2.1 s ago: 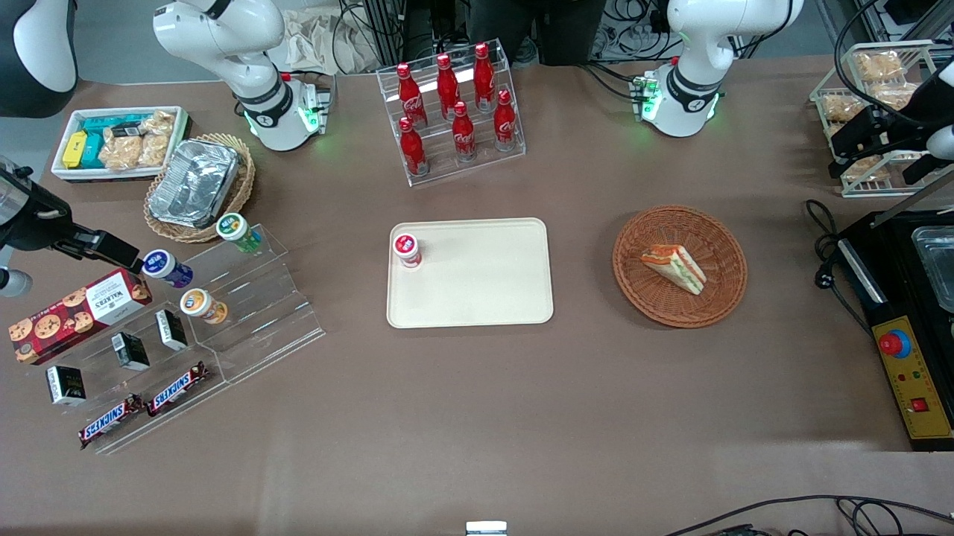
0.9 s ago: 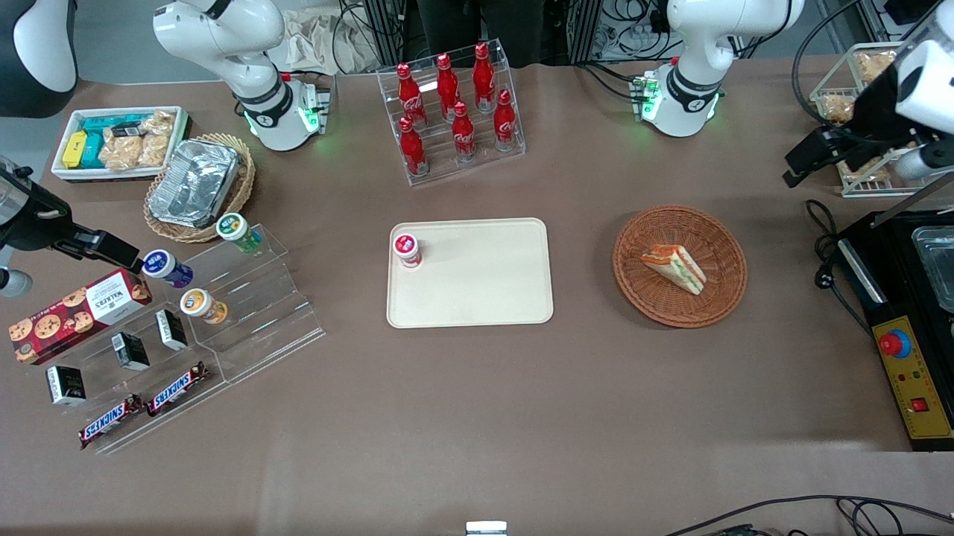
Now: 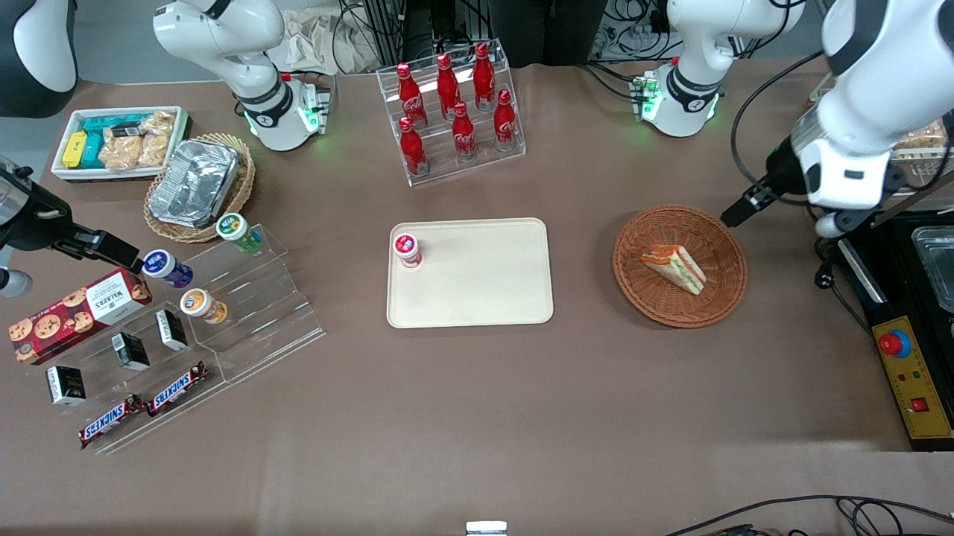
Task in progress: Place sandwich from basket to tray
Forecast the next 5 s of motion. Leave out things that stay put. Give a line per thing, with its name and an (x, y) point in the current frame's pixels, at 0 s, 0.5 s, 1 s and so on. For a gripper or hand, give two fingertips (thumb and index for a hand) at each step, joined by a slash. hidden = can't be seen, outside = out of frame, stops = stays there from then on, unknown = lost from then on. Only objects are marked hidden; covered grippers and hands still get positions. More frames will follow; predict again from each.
gripper: (727, 225)/(763, 194) (697, 256)/(724, 222) (676, 288)/(696, 253) (661, 287)/(679, 254) (668, 287)/(685, 253) (682, 261)/(703, 226) (681, 256)/(703, 224) (666, 271)/(687, 241) (659, 283)/(679, 255) (665, 282)/(675, 267) (676, 273)/(681, 266)

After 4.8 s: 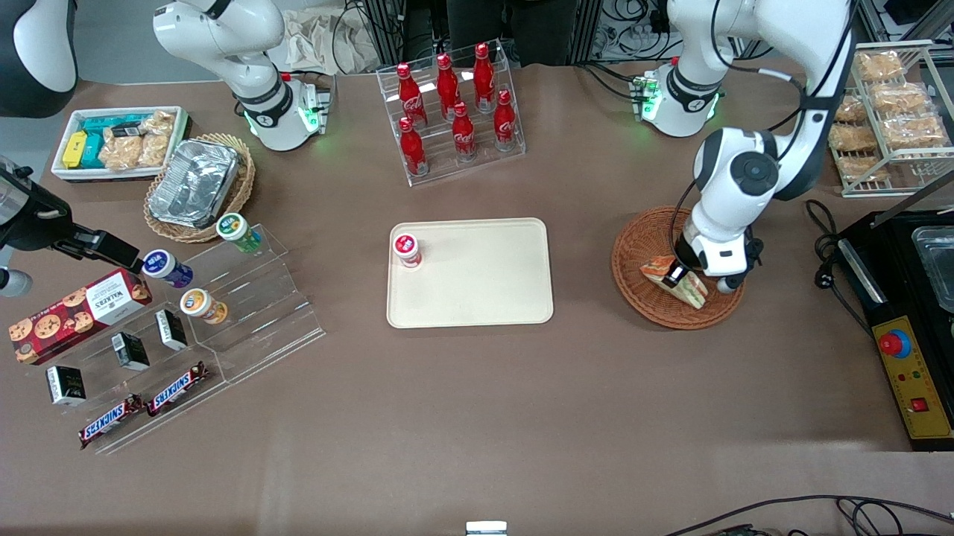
wrapped triangular sandwich: (675, 280) (648, 267) (588, 262) (554, 264) (536, 270) stops
human hand on the left: outside outside outside outside outside (419, 18)/(416, 27) (418, 16)/(416, 25) (417, 13)/(416, 22) (473, 7)/(465, 15) (482, 8)/(479, 14) (492, 21)/(486, 29)
gripper: (671, 283)/(678, 273) (666, 244)/(673, 239) (573, 241)/(582, 239) (534, 258)/(543, 257) (523, 260)/(532, 261) (518, 258)/(537, 261) (511, 260)/(552, 265) (563, 244)/(610, 242) (635, 229)/(689, 228) (692, 201)/(749, 203) (752, 165)/(813, 172)

